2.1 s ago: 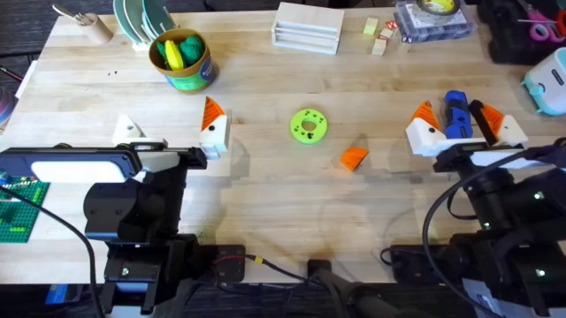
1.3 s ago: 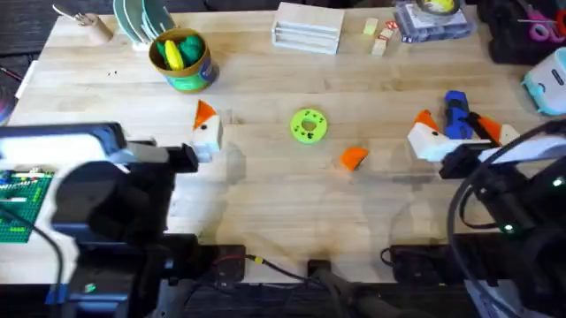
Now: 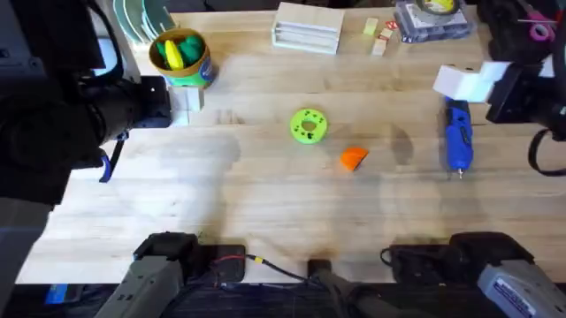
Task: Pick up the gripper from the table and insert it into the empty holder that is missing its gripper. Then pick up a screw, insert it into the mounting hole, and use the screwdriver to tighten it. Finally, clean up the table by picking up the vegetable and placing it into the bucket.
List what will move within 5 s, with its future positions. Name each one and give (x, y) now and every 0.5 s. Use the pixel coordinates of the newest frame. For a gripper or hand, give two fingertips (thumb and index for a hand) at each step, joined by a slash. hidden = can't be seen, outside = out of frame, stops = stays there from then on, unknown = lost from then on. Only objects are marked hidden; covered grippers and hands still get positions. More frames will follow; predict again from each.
left gripper: (170, 94)/(197, 92) (187, 118)/(216, 118) (165, 105)/(193, 105) (126, 89)/(182, 60) (129, 98)/(186, 71) (134, 125)/(191, 104) (134, 122)/(190, 100) (126, 113)/(191, 91) (110, 103)/(195, 87) (93, 94)/(199, 83) (117, 107)/(207, 90)
right gripper: (442, 88)/(471, 71) (442, 88)/(471, 71) (442, 88)/(471, 71) (439, 95)/(469, 78) (433, 125)/(464, 105) (430, 165)/(460, 144) stops

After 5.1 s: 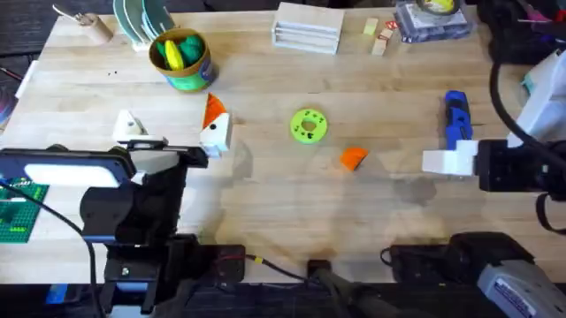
yellow toy corn: (173, 56) (173, 56) (173, 56) (174, 56) (166, 78) (155, 132) stops
right gripper: (430, 165)/(460, 144) (430, 165)/(460, 144) (430, 165)/(460, 144) (430, 165)/(460, 144) (430, 165)/(460, 144) (430, 165)/(460, 144) (430, 165)/(460, 144) (428, 142)/(458, 122) (399, 145)/(431, 124) (363, 156)/(398, 133) (346, 164)/(376, 141)
human hand: outside outside outside outside (172, 79)/(174, 67) (58, 130)/(71, 104) outside outside outside outside outside

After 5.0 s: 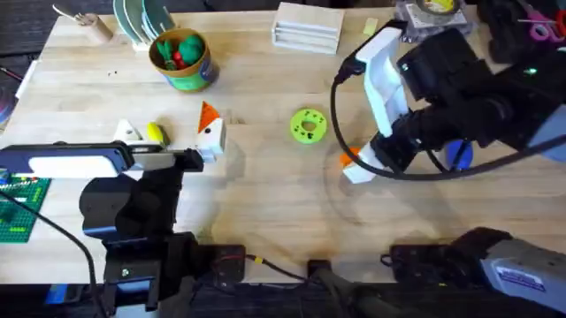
orange gripper finger piece: (354, 158) (354, 158) (353, 156) (354, 146) (360, 126) (384, 106) (366, 118) (347, 129) (324, 135) (301, 142) (283, 146)
left gripper: (122, 120)/(203, 101) (122, 120)/(203, 101) (122, 120)/(203, 101) (132, 119)/(212, 104) (182, 112)/(256, 122) (229, 126)/(288, 171) (242, 132)/(296, 190) (253, 136)/(302, 204) (255, 136)/(305, 205) (258, 136)/(309, 206) (259, 135)/(310, 205)
right gripper: (346, 164)/(376, 141) (349, 158)/(364, 147) (350, 153)/(359, 147) (352, 143)/(361, 137) (359, 124)/(368, 118) (385, 102)/(392, 97) (367, 115)/(373, 109) (348, 126)/(353, 122) (326, 132)/(330, 133) (304, 138)/(307, 144) (285, 142)/(288, 151)

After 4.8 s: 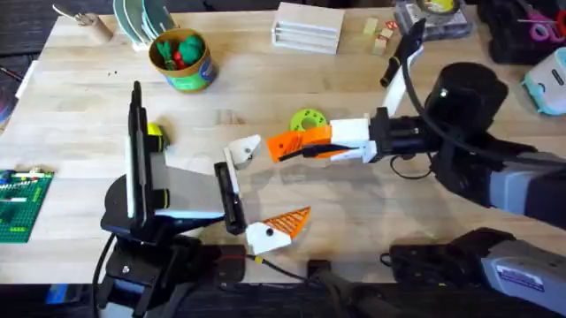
orange gripper finger piece: (287, 146) (276, 146) (264, 146) (254, 145) (252, 144) (251, 144) (257, 147) stops
left gripper: (260, 136)/(310, 207) (257, 134)/(309, 202) (254, 131)/(308, 197) (251, 129)/(308, 193) (249, 127)/(307, 190) (252, 129)/(306, 190) (275, 141)/(308, 197) (288, 148)/(310, 201) stops
right gripper: (290, 141)/(293, 151) (278, 142)/(281, 152) (267, 143)/(270, 153) (256, 144)/(260, 154) (252, 142)/(256, 153) (254, 131)/(258, 143) (279, 82)/(285, 98) (296, 68)/(305, 81) (300, 107)/(314, 106) (303, 138)/(321, 126) (303, 139)/(319, 129)

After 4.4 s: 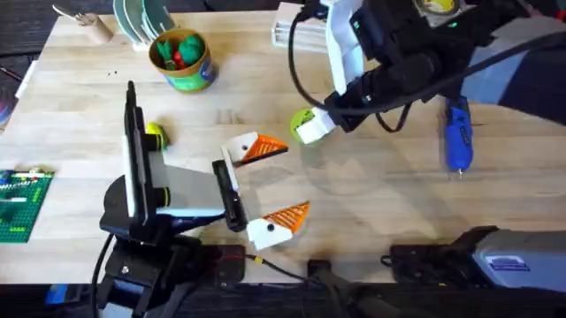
lime green screw holder ring: (309, 125) (309, 125) (309, 125) (311, 123) (316, 118) stops
right gripper: (302, 138)/(322, 125) (303, 138)/(319, 128) (304, 139)/(316, 132) (307, 136)/(316, 131) (312, 130)/(318, 126) (313, 128)/(318, 125) (315, 122)/(319, 120) (316, 107)/(320, 105) (317, 93)/(322, 90) (256, 126)/(261, 124) (243, 143)/(248, 140)

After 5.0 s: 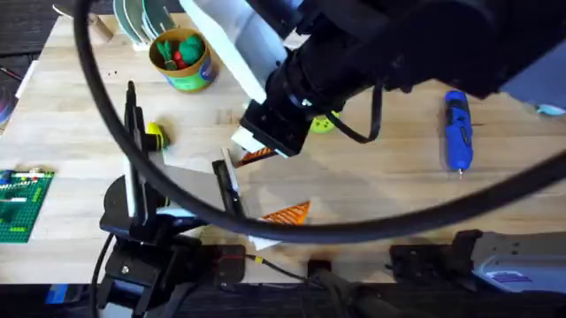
orange gripper finger piece: (261, 148) (261, 149) (261, 150) (261, 150) (261, 151) hidden (261, 150) (263, 152) (269, 163) (275, 174) (275, 174)
small black screw: hidden hidden hidden hidden hidden hidden hidden (247, 150) (250, 162) (254, 174) (254, 174)
left gripper: (288, 148)/(310, 201) (288, 149)/(310, 202) (288, 150)/(310, 202) (288, 150)/(310, 202) (288, 151)/(310, 203) (288, 151)/(310, 203) (288, 149)/(310, 201) (290, 151)/(309, 199) (294, 162)/(304, 188) (299, 173)/(299, 177) (299, 173)/(299, 177)
right gripper: (243, 143)/(248, 140) (243, 145)/(247, 142) (243, 146)/(247, 144) (242, 148)/(247, 145) (242, 150)/(247, 147) (230, 170)/(260, 138) (248, 141)/(285, 104) (315, 76)/(350, 46) (400, 68)/(436, 44) (485, 60)/(522, 42) (452, 82)/(495, 78)

